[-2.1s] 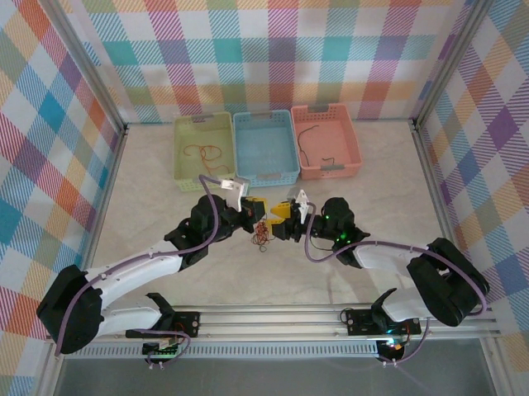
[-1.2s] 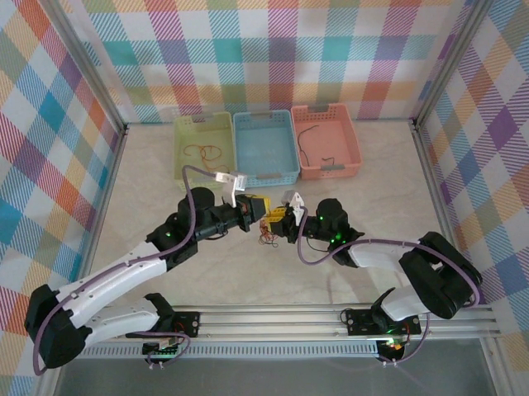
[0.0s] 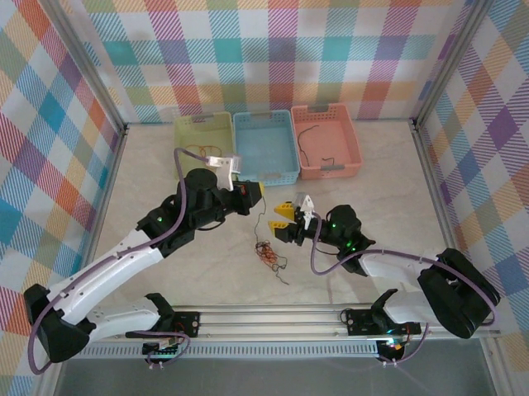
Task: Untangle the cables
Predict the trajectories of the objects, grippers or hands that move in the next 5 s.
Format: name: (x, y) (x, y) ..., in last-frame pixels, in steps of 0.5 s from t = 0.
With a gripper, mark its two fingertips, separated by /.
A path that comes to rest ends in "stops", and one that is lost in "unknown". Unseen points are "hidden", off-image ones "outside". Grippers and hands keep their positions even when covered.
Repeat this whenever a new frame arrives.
black cable: (265, 241) (267, 243) (281, 241) (284, 232) (277, 215) (251, 204) (227, 200) (237, 238) (240, 242) (248, 228) (256, 213)
black cable: (271, 258) (271, 258) (282, 257) (284, 249) (279, 236) (276, 232) (272, 228) (270, 229) stops
orange cable: (267, 255) (266, 255) (278, 252) hidden hidden hidden (277, 226) (275, 229) (275, 230) (272, 229) (269, 229)
robot's left gripper: (263, 186)/(263, 186) (274, 192)/(274, 192) (295, 198)/(295, 198) (303, 174)/(304, 174) (273, 154)/(273, 154) (206, 143)/(206, 143) (159, 160)/(159, 160) (202, 212)/(202, 212) (208, 212)/(209, 212) (239, 172)/(239, 172) (245, 160)/(245, 160)
robot's right gripper: (269, 223)/(274, 210) (267, 226)/(273, 211) (267, 222)/(271, 212) (267, 222)/(270, 217) (265, 220)/(268, 215) (267, 216)/(270, 211) (271, 213)/(275, 209) (273, 212)/(276, 209) (264, 218)/(269, 211) (258, 229)/(263, 216) (257, 233)/(261, 221)

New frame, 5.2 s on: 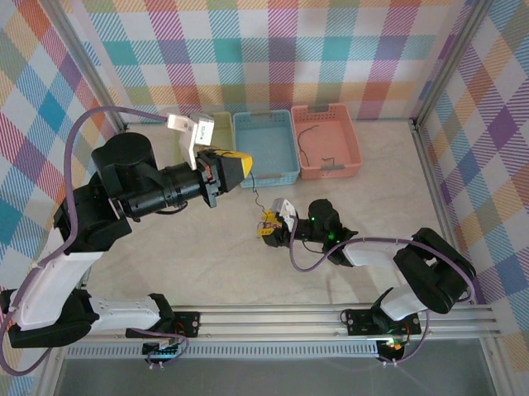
black cable: (260, 206) (264, 209) (267, 227) (269, 229) (270, 230) (274, 225) (278, 216) (264, 207) (269, 234) (269, 246) (275, 250)
black cable: (265, 229) (268, 232) (271, 231) (272, 232) (272, 232) (273, 233) (273, 233) (271, 231) (271, 231) (273, 233) (281, 235)
orange cable: (268, 229) (274, 236) (277, 234) (277, 233) (277, 233) (277, 233) (277, 233) (276, 233) (275, 233) (275, 234) (280, 234)
robot's left gripper: (252, 160)/(252, 160) (257, 172)/(257, 172) (159, 204)/(190, 208) (215, 207)/(242, 213) (260, 224)/(278, 233) (278, 229)/(293, 238) (284, 226)/(285, 226) (251, 196)/(251, 196) (198, 227)/(223, 228) (229, 222)/(252, 227) (257, 219)/(272, 226)
robot's right gripper: (257, 231)/(262, 219) (261, 221)/(261, 220) (269, 213)/(269, 212) (268, 214)/(269, 214) (268, 215)/(268, 215) (267, 216)/(268, 215) (267, 216)/(267, 216) (267, 217)/(267, 216) (267, 216)/(268, 215) (269, 217)/(269, 216) (275, 209)/(276, 208)

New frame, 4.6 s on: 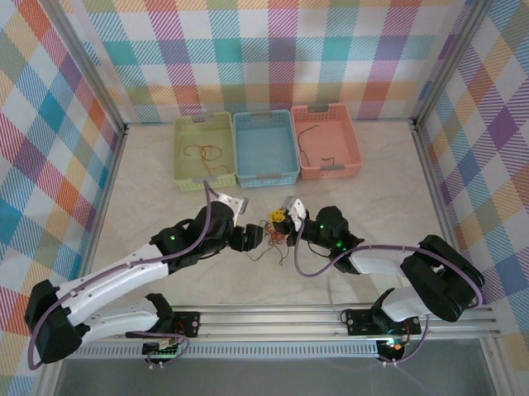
black cable: (269, 247) (276, 251) (276, 248) (277, 251) (267, 249) (257, 248) (267, 255) (269, 257) (269, 258) (270, 258) (279, 258)
black cable: (274, 233) (283, 235) (283, 234) (283, 235) (279, 232) (275, 230) (277, 231) (278, 231) (282, 240) (283, 238) hidden
robot's left gripper: (239, 222)/(259, 228) (259, 217)/(273, 224) (270, 215)/(282, 225) (277, 216)/(285, 224) (279, 212)/(279, 212) (276, 205)/(276, 205) (275, 207)/(275, 207) (277, 212)/(277, 212) (278, 213)/(278, 214) (282, 215)/(282, 215) (290, 212)/(290, 212)
robot's right gripper: (269, 216)/(270, 216) (278, 205)/(278, 205) (278, 206)/(279, 206) (276, 210)/(277, 209) (272, 219)/(281, 203) (276, 221)/(284, 206) (278, 219)/(285, 205) (275, 219)/(281, 208) (270, 224)/(275, 211) (270, 220)/(276, 209) (271, 218)/(275, 210)

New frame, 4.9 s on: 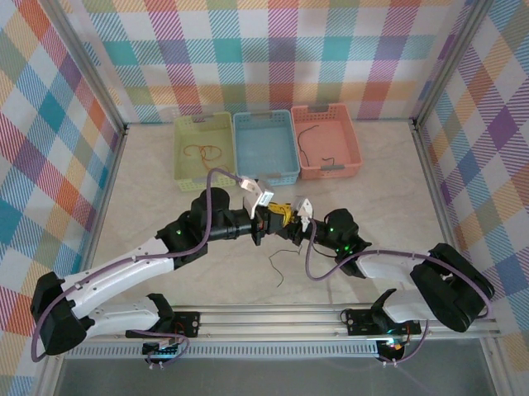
black cable: (281, 259) (269, 253) (267, 217) (264, 182) (264, 158) (266, 148) (269, 137) stops
robot's left gripper: (290, 214)/(290, 214) (276, 193)/(277, 193) (244, 161)/(244, 161) (249, 147)/(249, 147) (250, 97)/(251, 97) (261, 83)/(261, 83) (248, 120)/(273, 118) (219, 145)/(243, 142) (246, 210)/(262, 206) (245, 212)/(260, 208) (243, 207)/(258, 204)
robot's right gripper: (271, 218)/(276, 210) (268, 215)/(273, 207) (267, 218)/(272, 211) (279, 208)/(285, 202) (286, 203)/(293, 198) (287, 202)/(295, 197) (286, 203)/(294, 197) (295, 199)/(306, 194) (288, 203)/(298, 197) (283, 213)/(292, 205) (282, 223)/(288, 217)

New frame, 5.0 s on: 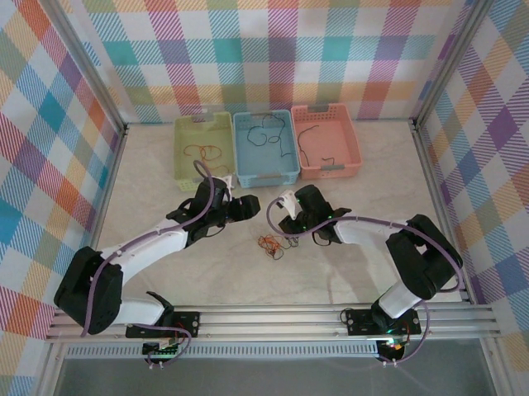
black cable: (285, 243) (285, 244) (285, 244) (285, 242) (285, 234) (284, 227) (283, 225) (281, 224) (278, 222) (274, 221) (265, 222)
robot's left gripper: (243, 207)/(258, 204) (241, 207)/(257, 204) (239, 204)/(255, 202) (238, 205)/(254, 203) (251, 211)/(264, 211) (268, 217)/(279, 221) (275, 217)/(288, 223) (279, 214)/(288, 217) (265, 209)/(271, 210) (252, 201)/(252, 201) (253, 203)/(253, 203)
robot's right gripper: (282, 223)/(289, 217) (282, 225)/(289, 219) (281, 230)/(287, 224) (284, 232)/(285, 231) (283, 215)/(284, 215) (281, 205)/(281, 205) (280, 205)/(280, 205) (278, 207)/(278, 207) (281, 207)/(281, 206) (286, 202)/(287, 201) (266, 229)/(272, 218)

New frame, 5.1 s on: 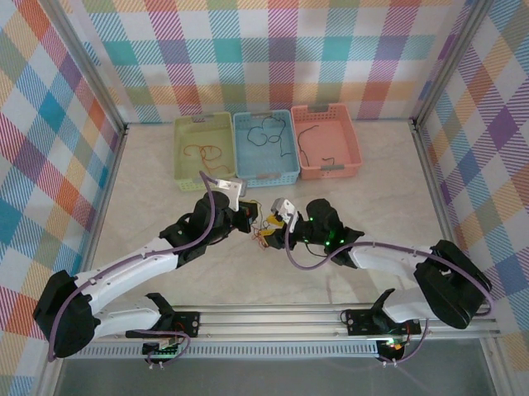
black cable: (262, 222) (263, 221) (264, 219) (263, 219) (252, 235) (256, 232) (260, 233) (260, 233) (260, 232) stops
orange cable: (263, 238) (264, 238) (264, 238) (259, 240) (255, 268) (261, 258) stops
robot's left gripper: (256, 204)/(256, 204) (261, 206)/(261, 206) (264, 208)/(265, 208) (263, 209)/(263, 209) (254, 210)/(254, 210) (255, 205)/(255, 205) (264, 206)/(264, 206) (270, 208)/(270, 208) (266, 205)/(266, 205) (263, 205)/(263, 205) (261, 203)/(261, 203)
robot's right gripper: (262, 232)/(268, 220) (259, 219)/(266, 208) (261, 208)/(266, 203) (275, 198)/(278, 196) (276, 200)/(280, 197) (274, 209)/(282, 200) (268, 220)/(276, 208) (263, 221)/(269, 209) (272, 212)/(281, 198) (277, 210)/(289, 199) (273, 217)/(282, 202)

